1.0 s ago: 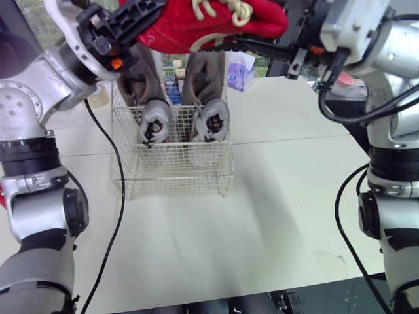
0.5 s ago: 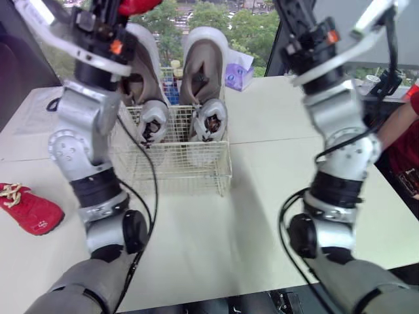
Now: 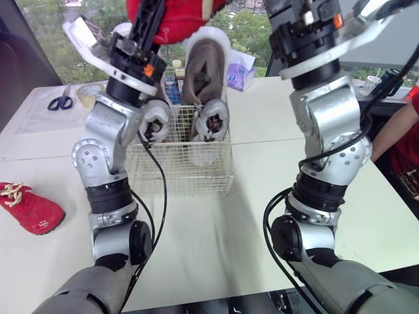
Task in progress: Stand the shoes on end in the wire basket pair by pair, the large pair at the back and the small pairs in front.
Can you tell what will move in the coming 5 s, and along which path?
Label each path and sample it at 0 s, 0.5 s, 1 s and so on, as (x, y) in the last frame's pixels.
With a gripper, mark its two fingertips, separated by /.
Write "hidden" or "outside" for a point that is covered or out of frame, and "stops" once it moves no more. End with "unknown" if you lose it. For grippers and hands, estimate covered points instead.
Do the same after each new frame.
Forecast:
small red shoe: (183, 9) (203, 21) (218, 26) (215, 42) (214, 93) (212, 145) (211, 158) stops
small red shoe: (26, 208) (26, 208) (26, 208) (26, 208) (26, 208) (26, 208) (26, 208) (26, 208) (26, 208) (21, 211) (27, 144)
left gripper: (151, 7)/(159, 0) (165, 16)/(177, 6) (177, 38)/(195, 33) (167, 77)/(188, 79) (156, 120)/(178, 127) (144, 163)/(168, 175) outside outside outside (5, 190)/(21, 193) (13, 132)/(33, 144)
right gripper: outside outside (265, 0)/(278, 0) (256, 18)/(270, 24) (230, 64)/(240, 86) (203, 109)/(210, 147) (212, 120)/(224, 160) (235, 128)/(255, 169) (237, 131)/(260, 172) (240, 124)/(258, 166) (241, 117)/(255, 155)

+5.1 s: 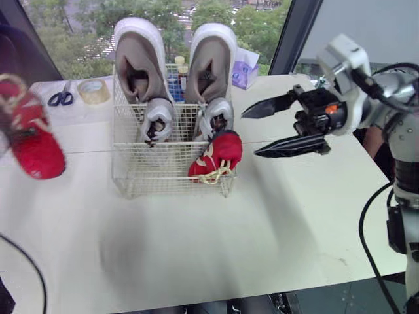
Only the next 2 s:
small red shoe: (28, 127) (117, 91) (141, 142) (143, 151) (144, 158)
left gripper: (14, 118)/(36, 132) (105, 106)/(127, 128) (124, 128)/(152, 169) (120, 158)/(147, 178) (116, 182)/(143, 186)
right gripper: (241, 116)/(254, 153) (238, 113)/(244, 141) (247, 141)/(252, 165) (249, 154)/(253, 178) (249, 164)/(253, 188)

